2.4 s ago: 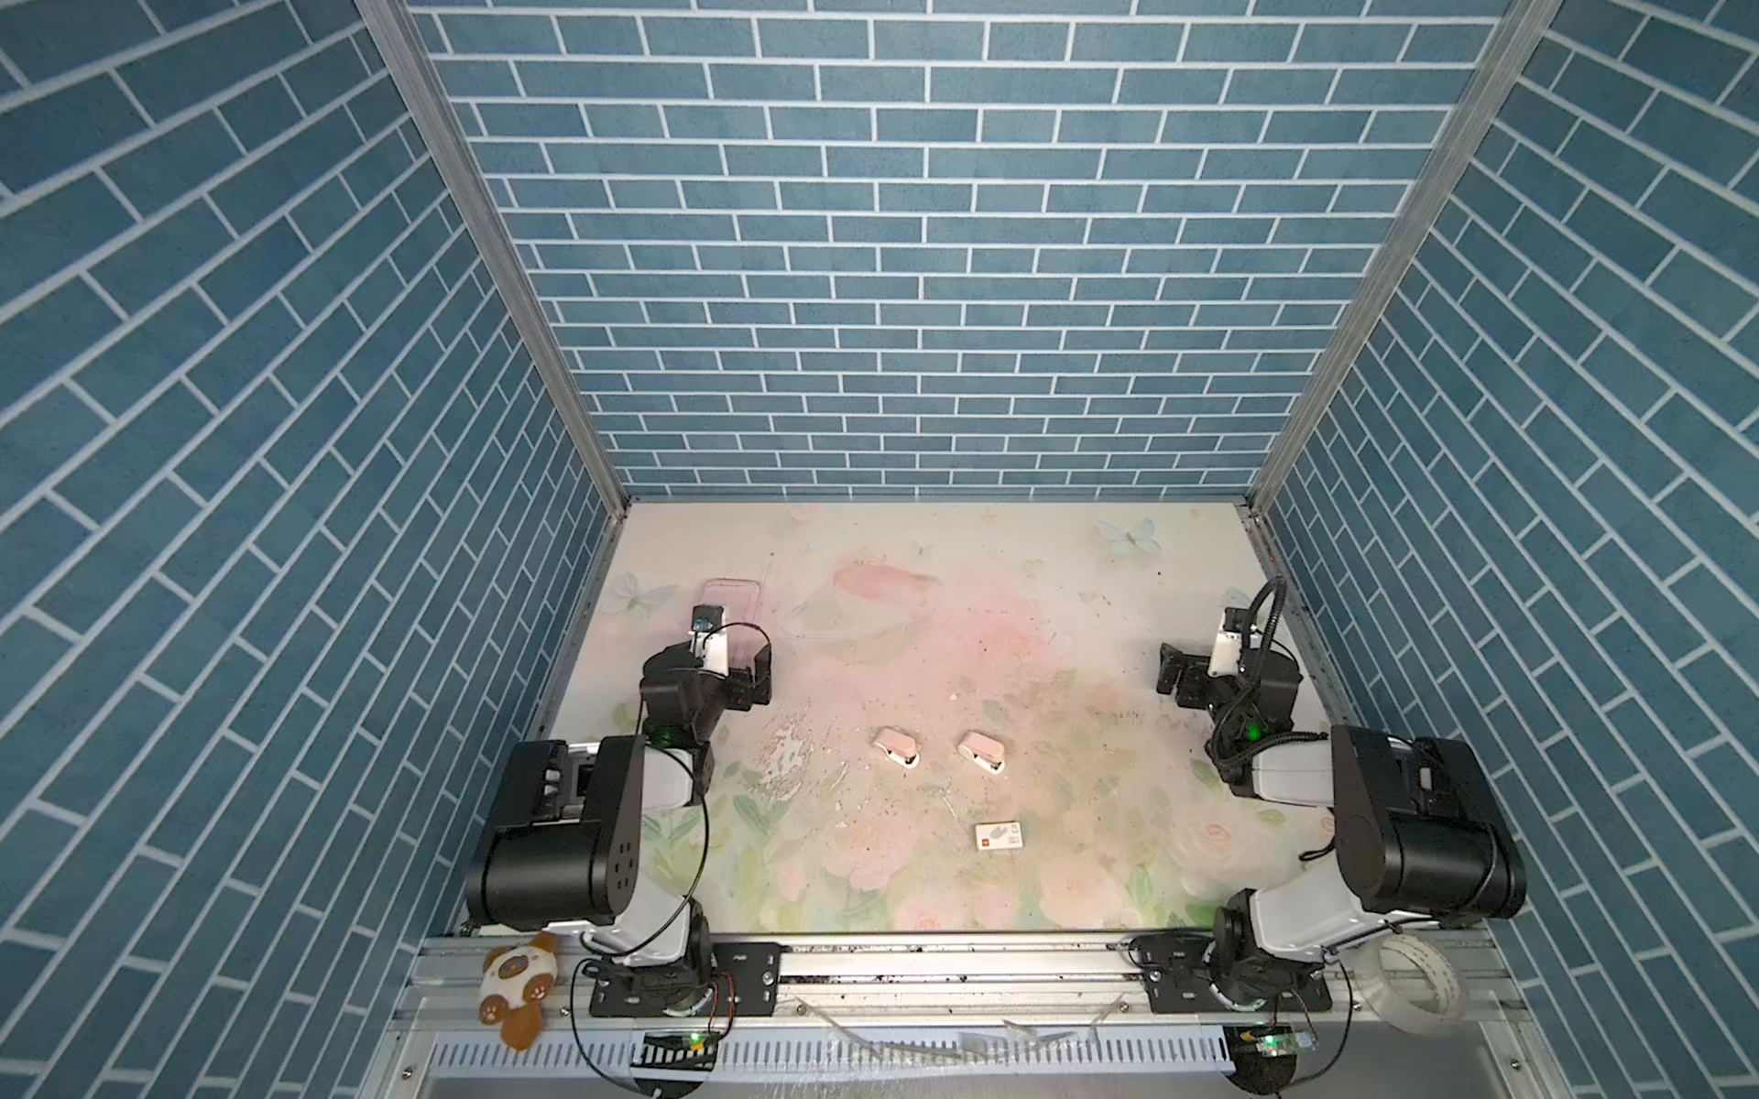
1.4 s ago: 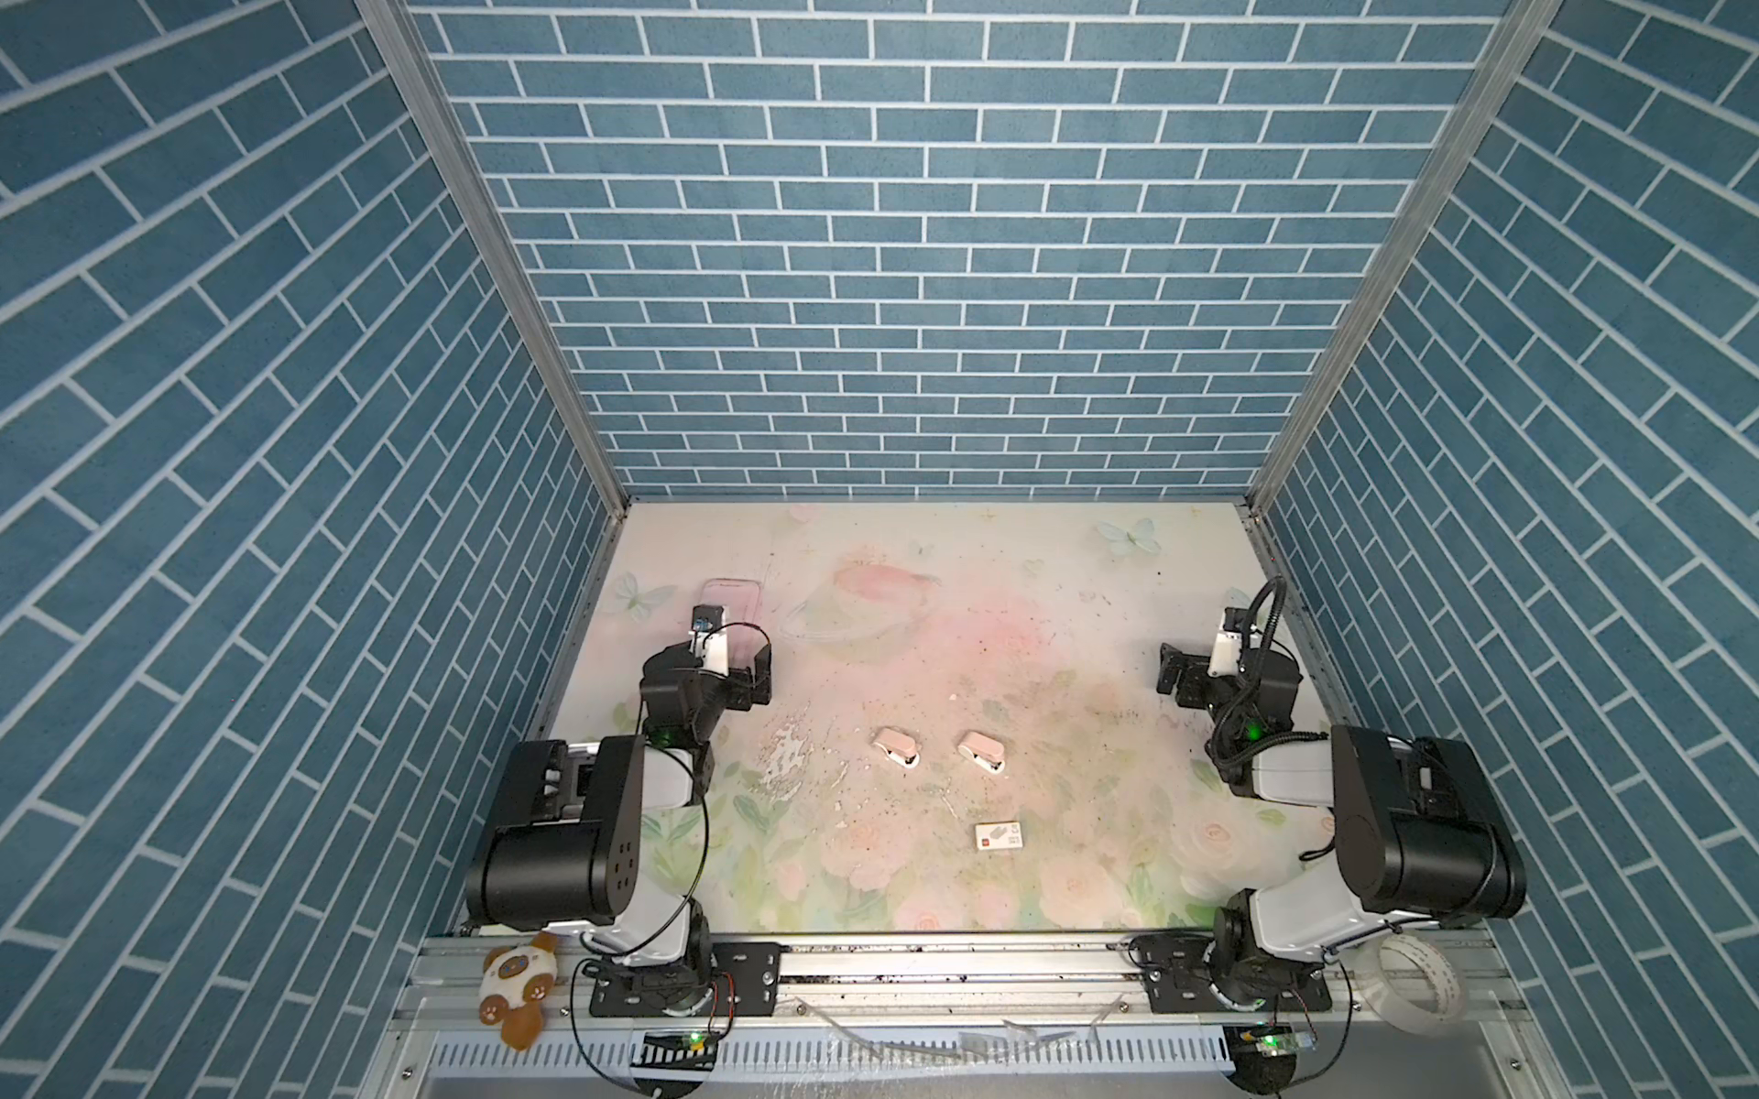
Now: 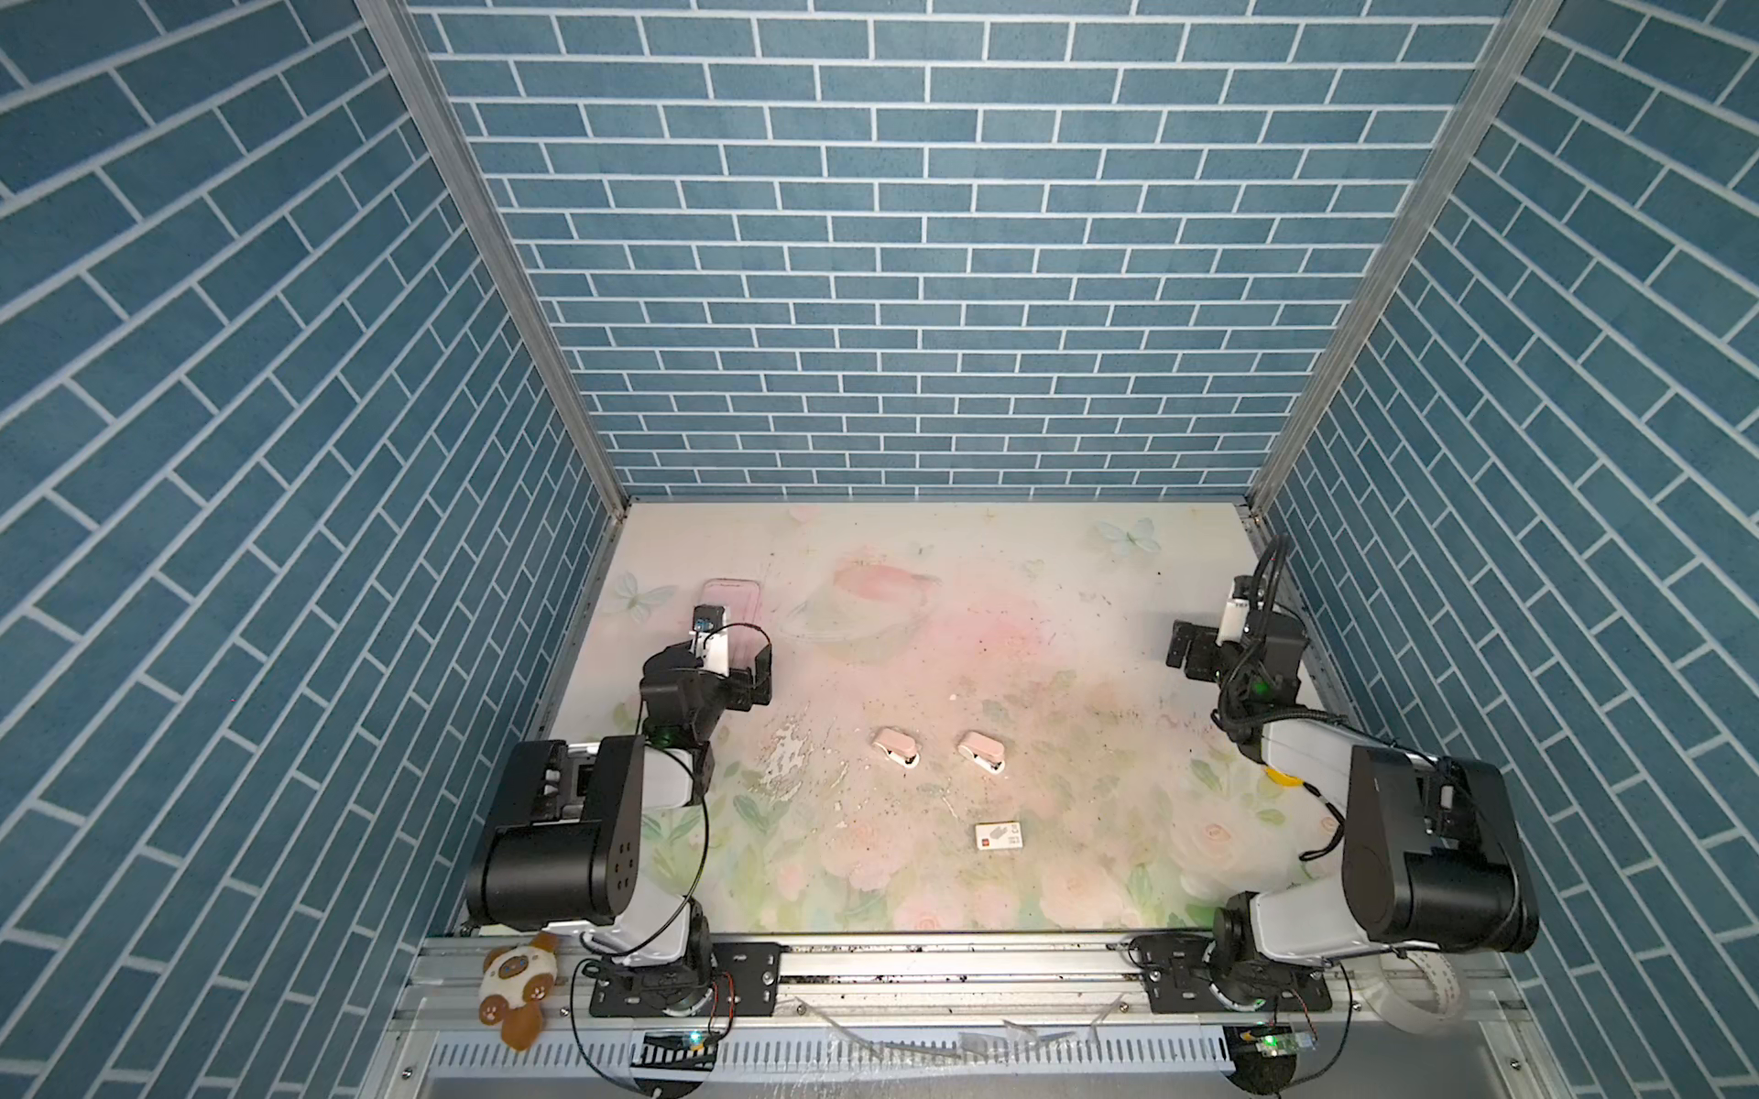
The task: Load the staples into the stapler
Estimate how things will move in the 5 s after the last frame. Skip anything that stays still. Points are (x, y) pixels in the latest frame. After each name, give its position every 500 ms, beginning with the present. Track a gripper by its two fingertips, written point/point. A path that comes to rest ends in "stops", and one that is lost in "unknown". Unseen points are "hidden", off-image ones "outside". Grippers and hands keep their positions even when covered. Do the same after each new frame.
robot's left gripper: (704, 640)/(768, 648) (710, 609)/(774, 621) (796, 613)/(841, 659) (913, 720)/(933, 782) (957, 787)/(971, 857) (970, 783)/(985, 848) (978, 814)/(987, 871) (989, 817)/(996, 857) stops
robot's right gripper: (1176, 626)/(1242, 635) (1170, 604)/(1226, 626) (1087, 693)/(1125, 714) (1080, 731)/(1111, 759) (1076, 729)/(1101, 758) (1067, 767)/(1084, 789) (1052, 798)/(1063, 811) (1039, 813)/(1052, 826) (1027, 823)/(1040, 834) stops

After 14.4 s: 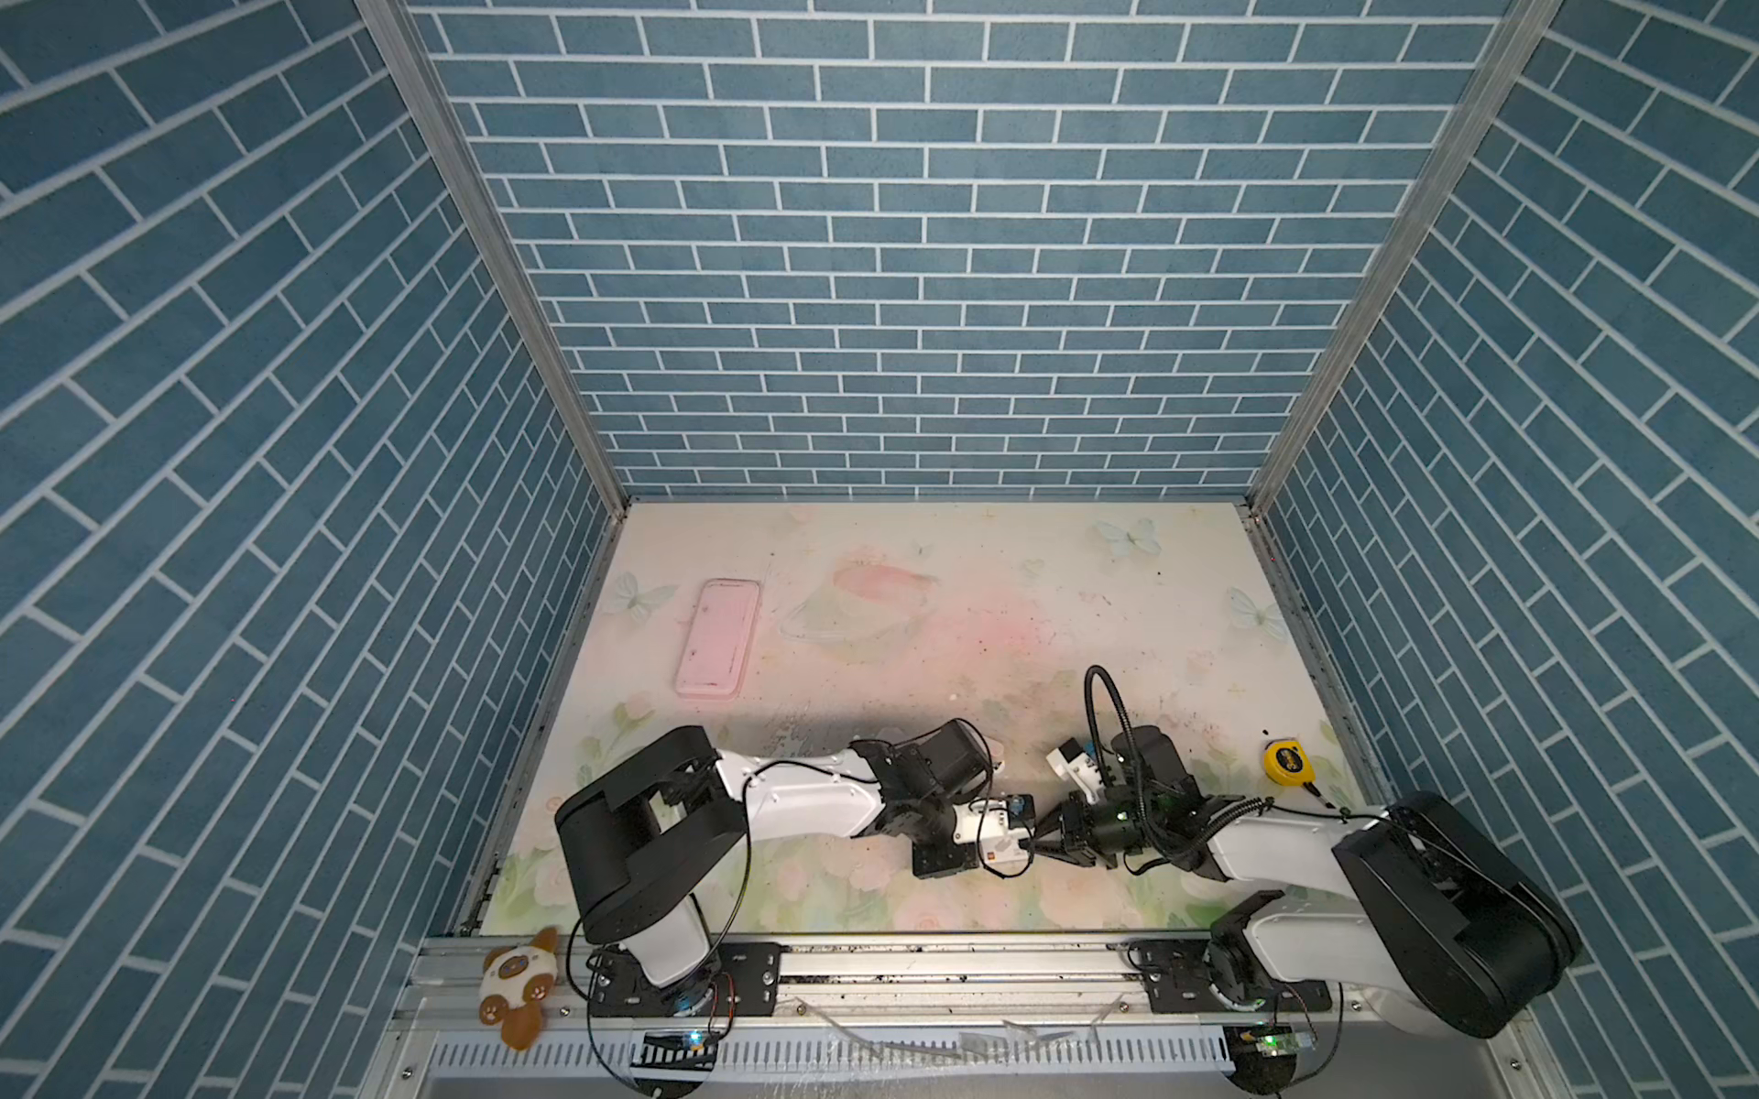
white staple box sleeve: (1003, 846) (1007, 846) (1021, 845) (1037, 844) stops
robot's left gripper: (971, 845)/(973, 867) (972, 845)/(973, 867) (972, 845)/(974, 867) (972, 845)/(974, 867) (972, 844)/(974, 871) (965, 842)/(967, 879) (1003, 751)/(1000, 808) (984, 751)/(978, 799) (1000, 729)/(994, 774) stops
robot's right gripper: (1021, 842)/(1022, 843) (1023, 844)/(1023, 844) (1036, 841)/(1036, 841) (1059, 838)/(1059, 838) (1062, 844)/(1072, 851) (1070, 799)/(1086, 808) (1090, 762)/(1110, 770) (1077, 737)/(1093, 745) stops

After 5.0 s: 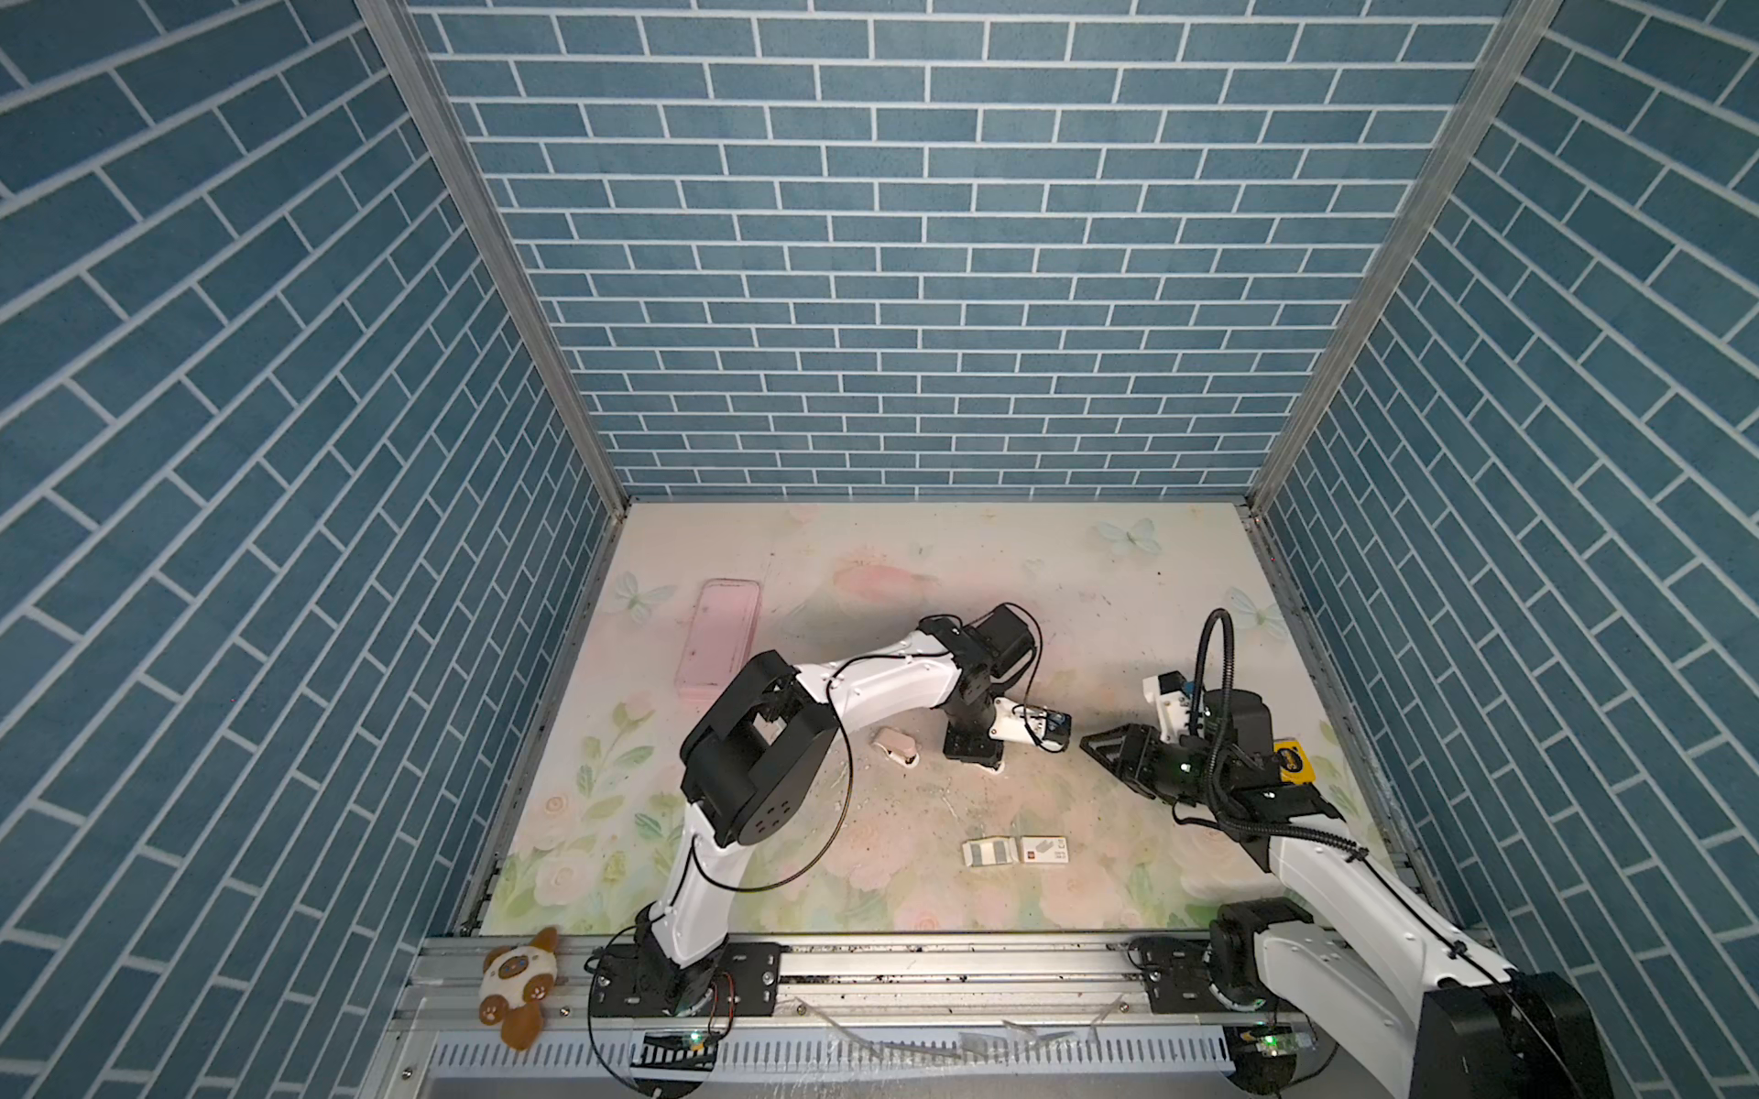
pink mini stapler: (981, 753) (981, 754) (981, 756) (981, 758) (991, 753) (1000, 749) (1006, 745) (1016, 732) (1029, 724) (1036, 717) (1005, 699)
robot's left gripper: (993, 742)/(989, 764) (992, 744)/(989, 765) (992, 747)/(990, 762) (993, 747)/(992, 763) (1006, 736)/(1005, 753) (1012, 734)/(1012, 751) (1019, 730)/(1019, 746) (1028, 719)/(1029, 736) (1049, 704)/(1052, 721) (1060, 694)/(1064, 710) (1023, 678)/(1027, 692)
robot's right gripper: (1083, 742)/(1095, 751) (1081, 746)/(1093, 755) (1077, 751)/(1089, 762) (1064, 750)/(1075, 762) (1035, 752)/(1044, 762) (1030, 753)/(1035, 757) (1030, 750)/(1033, 754) (1029, 745)/(1032, 748) (1029, 740)/(1032, 744) (1025, 737)/(1029, 741) (1038, 733)/(1049, 741)

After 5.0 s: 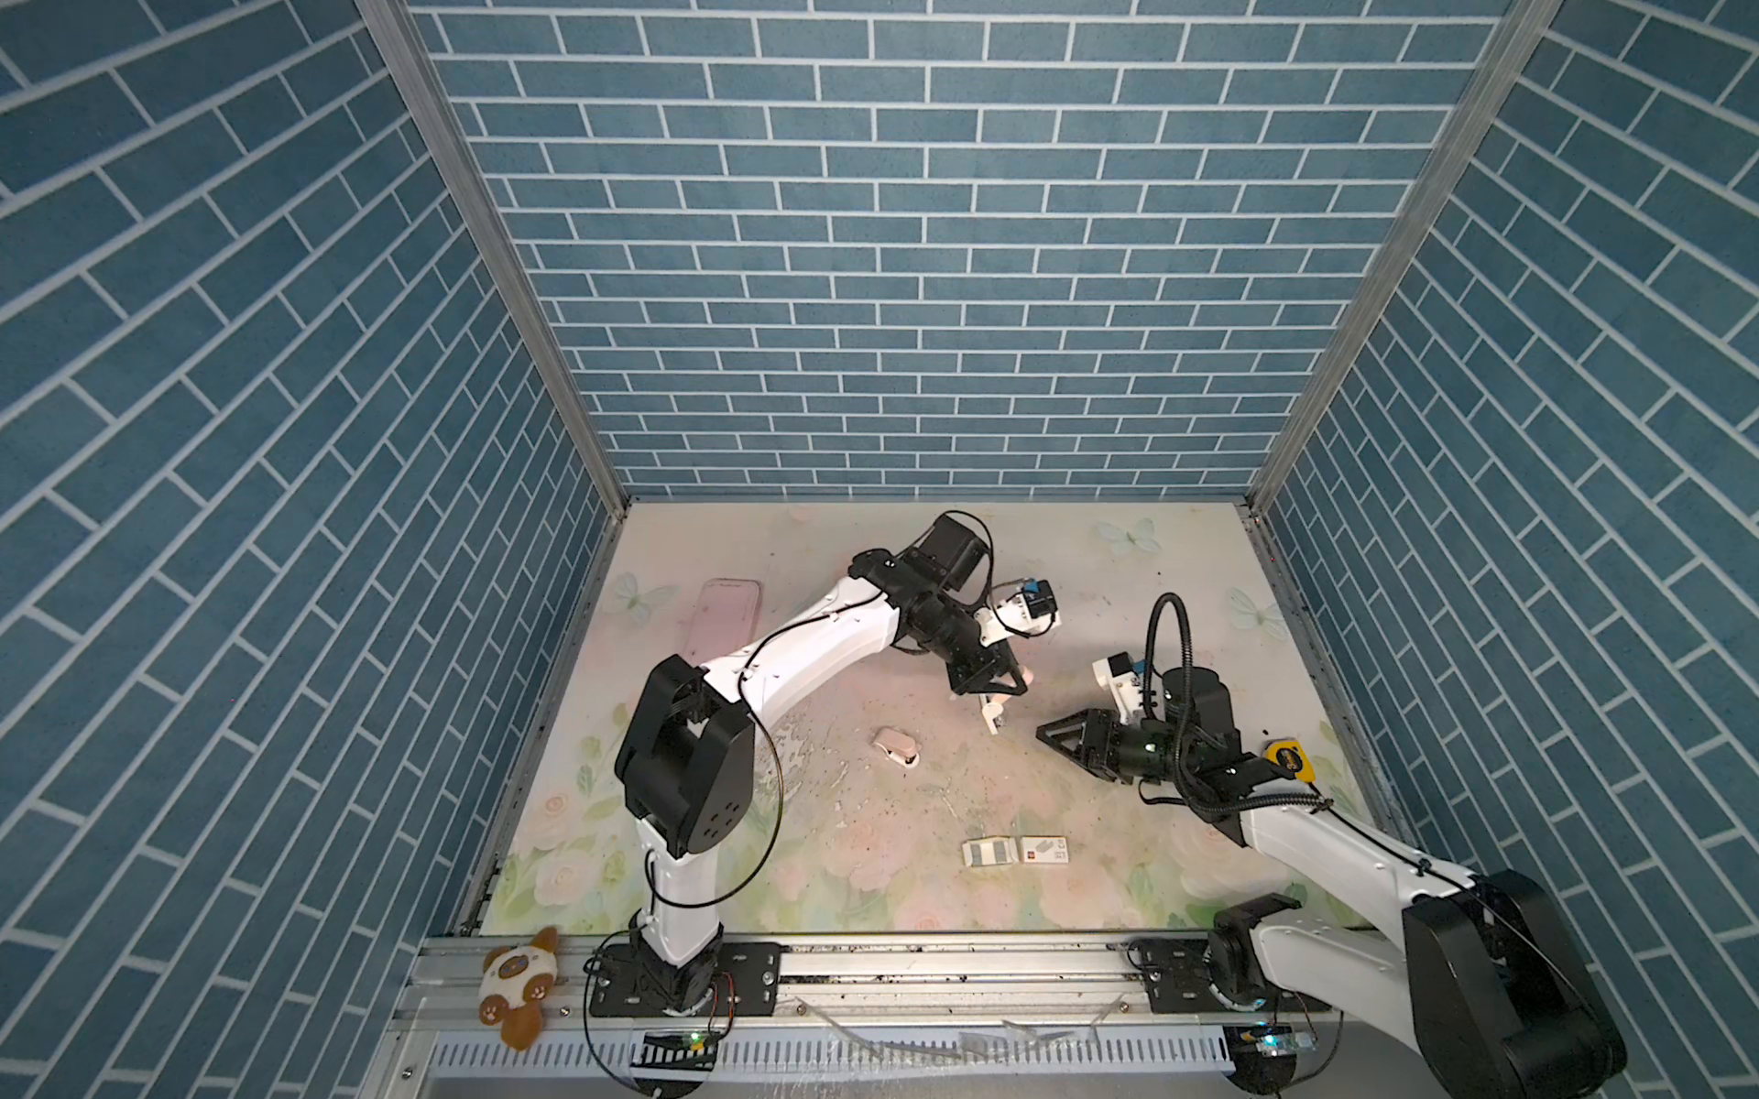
pink mini stapler: (1003, 698) (1011, 702) (1018, 707) (1022, 708) (1026, 706) (1026, 708) (1025, 711) (1032, 713) (1038, 716) (1026, 726) (1016, 730)
robot's left gripper: (1019, 676)/(1023, 689) (1023, 676)/(1024, 686) (1036, 678)/(1036, 686) (1041, 678)/(1041, 685) (1044, 676)/(1044, 682) (1047, 674)/(1047, 680) (1048, 671)/(1047, 684) (981, 622)/(989, 645) (900, 605)/(919, 636) (885, 619)/(903, 655) (885, 626)/(901, 663)
robot's right gripper: (1039, 732)/(1050, 740) (1030, 712)/(1038, 712) (1015, 719)/(1023, 717) (1008, 711)/(1015, 708) (1008, 703)/(1011, 699) (1008, 698)/(1011, 694) (1008, 699)/(1011, 696) (1016, 716)/(1024, 716) (1024, 717)/(1036, 717) (1007, 733)/(1022, 730) (998, 736)/(1015, 731)

